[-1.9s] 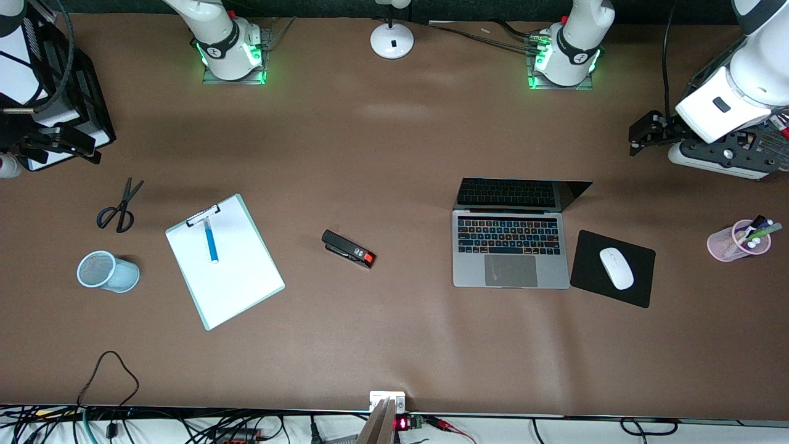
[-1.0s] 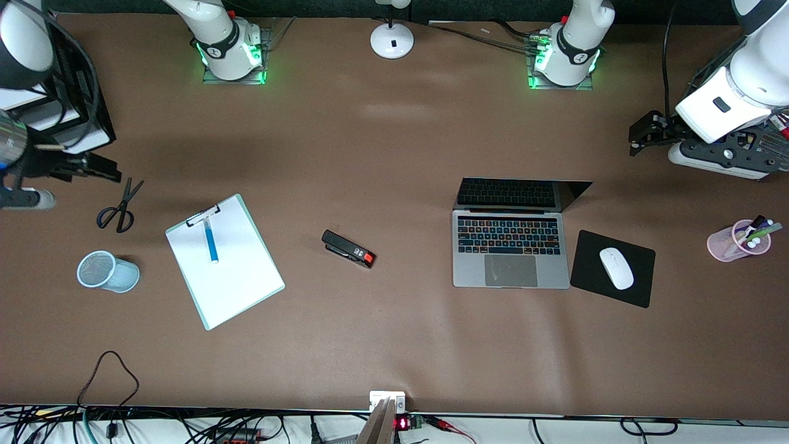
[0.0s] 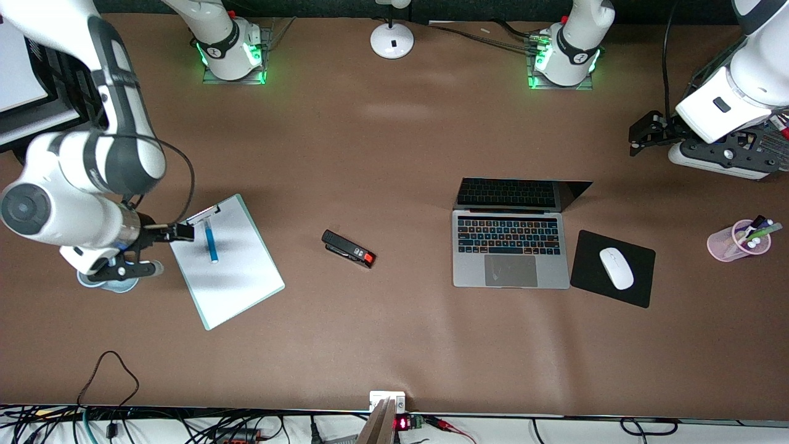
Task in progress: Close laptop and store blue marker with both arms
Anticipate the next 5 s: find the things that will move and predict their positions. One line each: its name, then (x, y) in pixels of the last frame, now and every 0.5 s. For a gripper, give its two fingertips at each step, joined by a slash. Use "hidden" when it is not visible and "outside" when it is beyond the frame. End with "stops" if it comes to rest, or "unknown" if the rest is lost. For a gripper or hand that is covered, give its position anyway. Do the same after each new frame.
robot's left gripper: (631, 152)/(681, 162) (631, 152)/(681, 162) (631, 152)/(681, 162) (631, 152)/(681, 162) (631, 152)/(681, 162) (632, 151)/(681, 161) (632, 151)/(681, 161) (632, 151)/(681, 161) (632, 150)/(681, 161) (631, 146)/(679, 157) (632, 143)/(654, 147)
robot's right gripper: (153, 244)/(191, 239) (176, 258)/(210, 250) (187, 259)/(220, 249) (192, 254)/(223, 244) (196, 256)/(222, 248) (199, 257)/(222, 250) (203, 259)/(222, 252) (204, 260)/(221, 254) (206, 260)/(220, 255) (210, 258)/(216, 256) (207, 265)/(213, 263)

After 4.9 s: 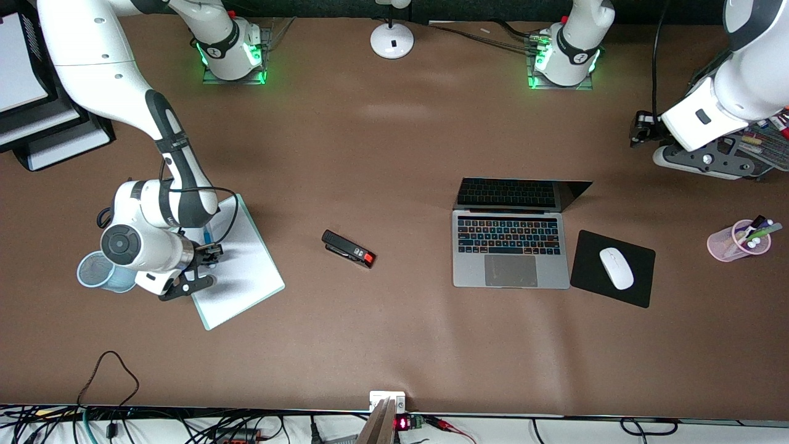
blue marker: (208, 243) (188, 255) (157, 269) (111, 279) (74, 266) (38, 254) (45, 252) (73, 256) (87, 260) (93, 262) (96, 262)
grey laptop: (512, 233) (512, 233) (512, 233) (512, 235) (513, 240) (514, 246) stops
robot's left gripper: (631, 143)/(657, 148) (630, 137)/(631, 137) (559, 153)/(560, 153) (531, 172)/(531, 172) (522, 198)/(522, 198) (516, 226)/(516, 226) (514, 260)/(515, 261) (506, 272)/(506, 272) (508, 273)/(508, 273) (540, 236)/(541, 236) (576, 196)/(594, 200)
robot's right gripper: (208, 263)/(214, 261) (188, 280)/(194, 277) (169, 295)/(177, 291) (117, 285)/(126, 279) (55, 286)/(63, 279) (41, 264)/(47, 256) (58, 256)/(63, 248) (83, 258)/(87, 251) (96, 259)/(99, 252) stops

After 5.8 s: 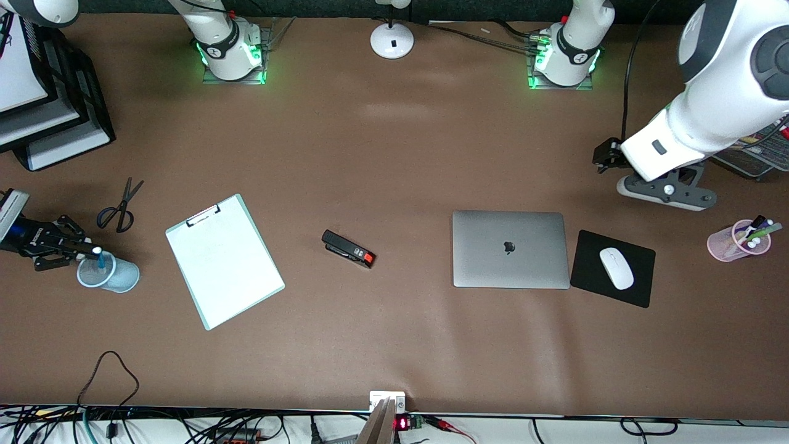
robot's left gripper: (600, 168)/(647, 178) (625, 166)/(674, 174) (639, 155)/(690, 160) (635, 151)/(685, 157) stops
robot's right gripper: (102, 257)/(105, 251) (106, 261)/(109, 255) (106, 265)/(108, 259) (109, 266)/(112, 260) (101, 274)/(111, 250) (84, 270)/(97, 234) (75, 266)/(87, 226) (75, 265)/(88, 222) (104, 268)/(119, 225) (120, 248)/(148, 215) (138, 212)/(177, 197)

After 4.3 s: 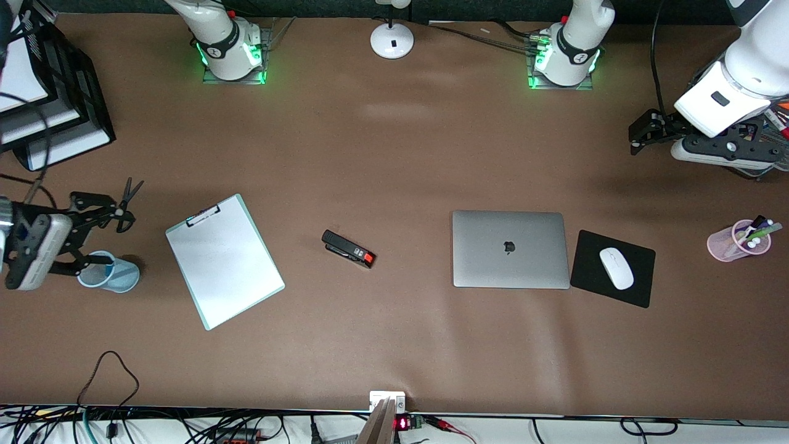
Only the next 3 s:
robot's right gripper: (113, 259)/(134, 220) (134, 227)/(169, 203) (124, 195)/(164, 189) (45, 178)/(93, 178) (30, 174)/(80, 175) (32, 161)/(81, 163) (30, 153)/(79, 158)

